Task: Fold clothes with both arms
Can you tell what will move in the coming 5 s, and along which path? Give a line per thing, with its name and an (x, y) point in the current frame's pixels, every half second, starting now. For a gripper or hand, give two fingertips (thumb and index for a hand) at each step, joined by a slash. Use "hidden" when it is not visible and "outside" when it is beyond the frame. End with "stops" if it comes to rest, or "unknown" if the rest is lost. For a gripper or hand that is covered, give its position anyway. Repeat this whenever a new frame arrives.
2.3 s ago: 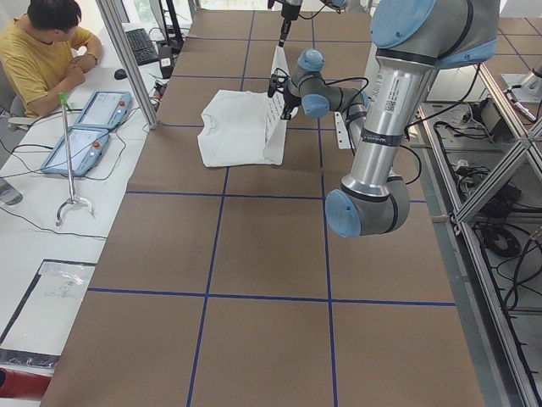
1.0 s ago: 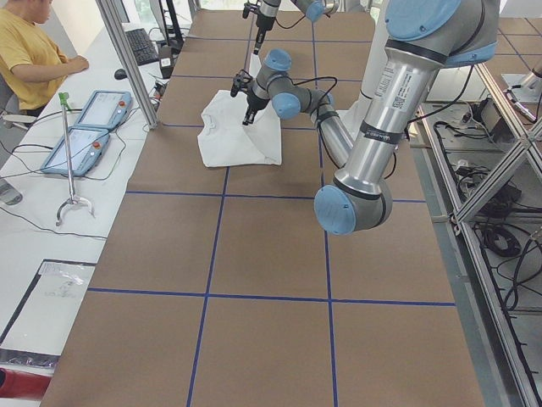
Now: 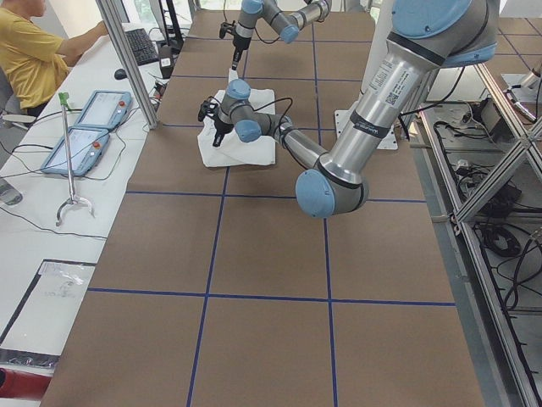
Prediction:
white T-shirt: (237, 126) (237, 126) (237, 126) (237, 127) (237, 127) (237, 128) (237, 128) (237, 130) (238, 132) (238, 134) (233, 140)
human hand on the right: outside outside outside (85, 30)/(91, 31) (84, 30)/(91, 31) (84, 30)/(91, 31) (84, 29)/(91, 30) (87, 27)/(93, 28) (91, 24)/(97, 25) (94, 22)/(101, 22) outside
robot's left gripper: (215, 146)/(216, 145) (214, 151)/(215, 151) (215, 151)/(215, 150) (214, 152)/(215, 149) (220, 153)/(229, 138) (255, 160)/(261, 145) (264, 164)/(268, 151) (266, 164)/(269, 153) (268, 159)/(268, 159) (257, 167)/(257, 167) (205, 182)/(205, 182)
robot's right gripper: (233, 71)/(233, 70) (227, 77)/(227, 77) stops

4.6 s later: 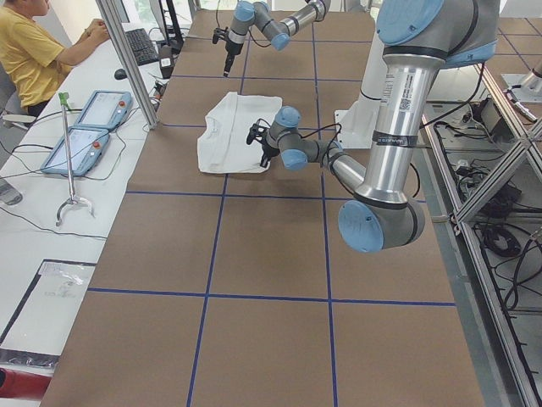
white T-shirt: (238, 134) (233, 140) (228, 147) (223, 153) (222, 154) (222, 154) (222, 154) (222, 154) (223, 153) (236, 142) (244, 138)
human hand on the left: (99, 23)/(106, 24) (95, 21)/(102, 22) (91, 19)/(98, 19) (87, 17)/(94, 17) (58, 16)/(60, 13) (26, 15)/(21, 9) (36, 26)/(35, 24) (53, 39)/(58, 42) (70, 53)/(79, 60) (45, 65)/(50, 71) (63, 65)/(70, 69)
human hand on the right: (95, 21)/(102, 21) outside outside outside outside (55, 65)/(53, 72) (50, 62)/(46, 69) (45, 59)/(39, 66) (39, 55)/(33, 62) (51, 35)/(55, 42) (60, 45)/(61, 54)
robot's left gripper: (252, 169)/(252, 169) (200, 182)/(200, 182) (180, 188)/(181, 188) (177, 191)/(185, 180) (178, 194)/(190, 180) (179, 195)/(191, 180) (180, 196)/(191, 182) stops
robot's right gripper: (225, 77)/(228, 66) (226, 78)/(229, 68) (230, 87)/(233, 77) (228, 106)/(232, 97) (227, 122)/(231, 115) (234, 126)/(236, 119) (235, 125)/(237, 120) (237, 124)/(238, 120) (239, 120)/(239, 120) (257, 108)/(257, 108) (283, 105)/(283, 105)

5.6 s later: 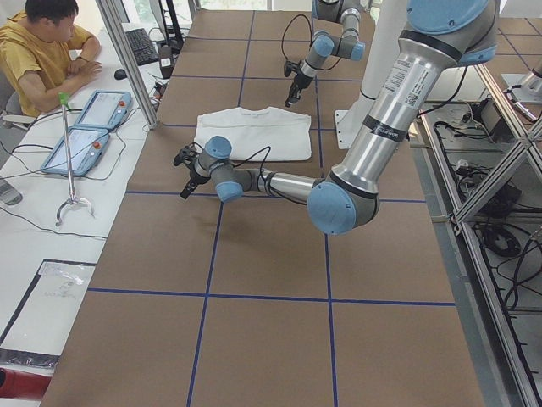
human hand on the left: (90, 63)/(101, 65) (91, 66)/(103, 70) (92, 68)/(105, 72) (92, 67)/(104, 70) (92, 66)/(104, 67) (92, 65)/(104, 66) (93, 68)/(106, 71) stops
robot's left gripper: (184, 197)/(196, 182) (185, 196)/(197, 181) (185, 196)/(197, 181) (185, 196)/(197, 181) (185, 196)/(197, 181) (185, 196)/(197, 181) (185, 196)/(197, 181) (185, 194)/(198, 179) (209, 179)/(218, 161) (261, 163)/(265, 142) (292, 160)/(291, 143)
robot's right gripper: (286, 107)/(286, 105) (268, 109)/(268, 99) (254, 124)/(255, 111) (254, 127)/(255, 114) (255, 126)/(255, 112) (251, 118)/(251, 102) (256, 98)/(254, 83) (259, 99)/(258, 85) (272, 99)/(270, 90) (279, 98)/(280, 92) (280, 98)/(280, 92)

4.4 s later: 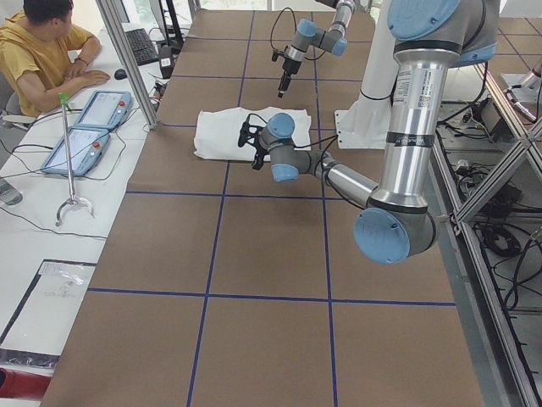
robot's left gripper: (253, 165)/(258, 144) (289, 160)/(289, 142) (297, 161)/(297, 149) (304, 160)/(303, 147) (305, 159)/(304, 146) (305, 161)/(304, 148) (304, 157)/(304, 151) (304, 151)/(304, 150) stops
robot's right gripper: (279, 98)/(279, 91) (280, 98)/(280, 92) (280, 98)/(280, 92) (280, 99)/(281, 93) (281, 99)/(281, 93) (280, 99)/(281, 92) (281, 99)/(282, 93) (287, 105)/(291, 100) (297, 112)/(304, 106) (300, 118)/(308, 110) (301, 119)/(309, 112)

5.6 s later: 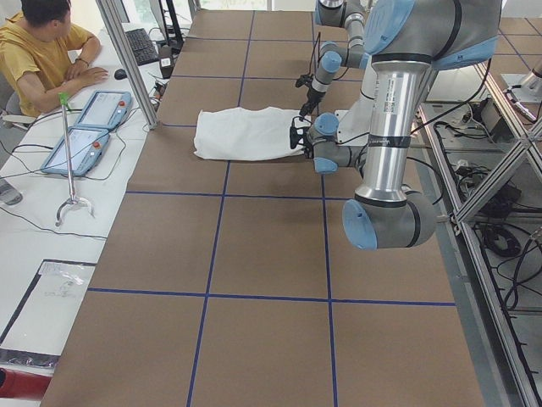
white T-shirt: (252, 134) (252, 134) (252, 134) (252, 134) (260, 133) (270, 131) (276, 130) (277, 133) (275, 136) (272, 140) (270, 140)
robot's left gripper: (304, 149)/(304, 149) (304, 150)/(304, 149) (304, 149)/(304, 149) (304, 148)/(304, 148) (304, 146)/(304, 146) (312, 125)/(312, 124) (325, 98)/(325, 97) (307, 112)/(307, 111) (276, 134)/(276, 133) (260, 150)/(260, 150) (259, 153)/(259, 152)
robot's right gripper: (300, 121)/(309, 114) (301, 122)/(308, 115) (301, 124)/(307, 119) (299, 123)/(305, 119) (300, 117)/(301, 116) (303, 101)/(304, 100) (315, 75)/(315, 74) (298, 85)/(298, 84) (268, 98)/(269, 97) (251, 114)/(252, 113) (248, 118)/(249, 117)

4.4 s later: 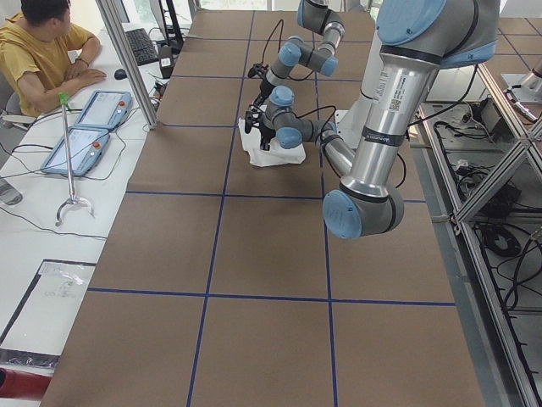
white T-shirt: (272, 140) (270, 140) (270, 140) (270, 140) (271, 139) (271, 139) (271, 139) (270, 140) (266, 141) (263, 143) (261, 144)
robot's left gripper: (261, 149)/(261, 148) (259, 152)/(259, 152) (259, 156)/(259, 156) (259, 160)/(259, 157) (243, 159)/(248, 144) (234, 163)/(243, 147) (234, 162)/(243, 146) (238, 161)/(245, 144) (259, 160)/(264, 144) (258, 166)/(261, 152) (228, 178)/(231, 164)
robot's right gripper: (253, 112)/(254, 112) (249, 118)/(249, 117) (248, 120)/(249, 119) (247, 121)/(250, 117) (246, 123)/(253, 114) (258, 133)/(262, 121) (241, 130)/(245, 118) (219, 115)/(224, 102) (219, 108)/(224, 96) stops

